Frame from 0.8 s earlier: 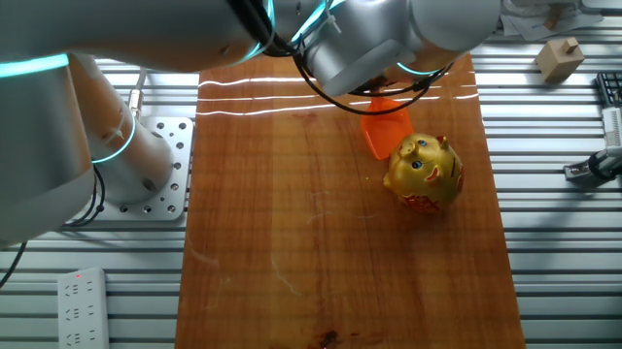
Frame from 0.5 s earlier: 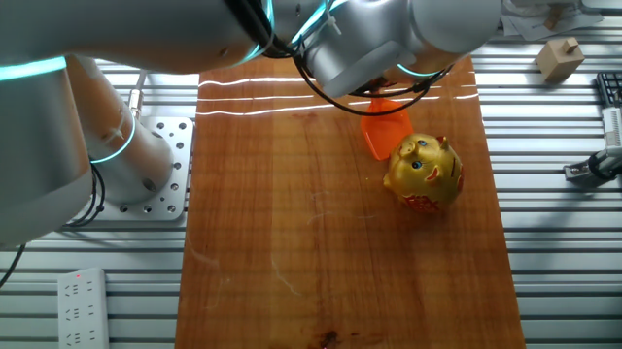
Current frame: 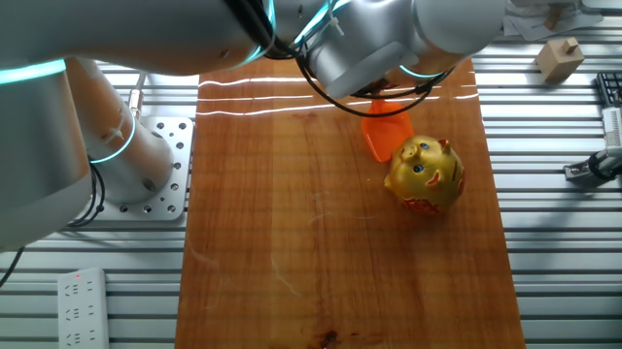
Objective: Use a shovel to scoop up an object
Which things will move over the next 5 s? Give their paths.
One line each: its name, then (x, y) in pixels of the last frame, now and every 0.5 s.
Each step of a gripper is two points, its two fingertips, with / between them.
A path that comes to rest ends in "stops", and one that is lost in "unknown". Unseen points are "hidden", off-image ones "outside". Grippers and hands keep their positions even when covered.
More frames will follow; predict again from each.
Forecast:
orange shovel with green handle: (386, 121) (386, 123) (387, 126) (387, 128) (387, 129) (387, 130) (386, 129) (385, 125) (382, 114) (372, 95) (365, 79)
small wooden cube: hidden hidden (401, 154) (402, 156) (403, 157) (402, 156) (401, 151) (400, 144) (397, 134) (383, 116) (372, 98)
gripper: (363, 87)/(370, 84) (363, 89)/(369, 87) (363, 92)/(370, 89) (363, 94)/(370, 91) (363, 95)/(369, 93) (363, 98)/(369, 95) (364, 98)/(370, 95) (365, 94)/(372, 92) (366, 81)/(372, 80) (363, 63)/(370, 63) (363, 46)/(370, 47)

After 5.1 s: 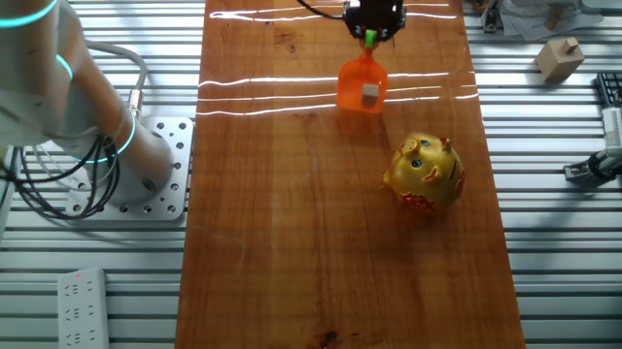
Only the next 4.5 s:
orange shovel with green handle: (363, 76) (360, 76) (357, 76) (356, 83) (356, 87) (358, 86) stops
gripper: (364, 45)/(370, 46) (365, 46)/(371, 47) (364, 49)/(371, 50) (363, 57)/(370, 58) (363, 60)/(369, 61) (363, 60)/(369, 61) (355, 57)/(378, 61) (349, 50)/(392, 59) (358, 43)/(392, 59) (362, 33)/(388, 57)

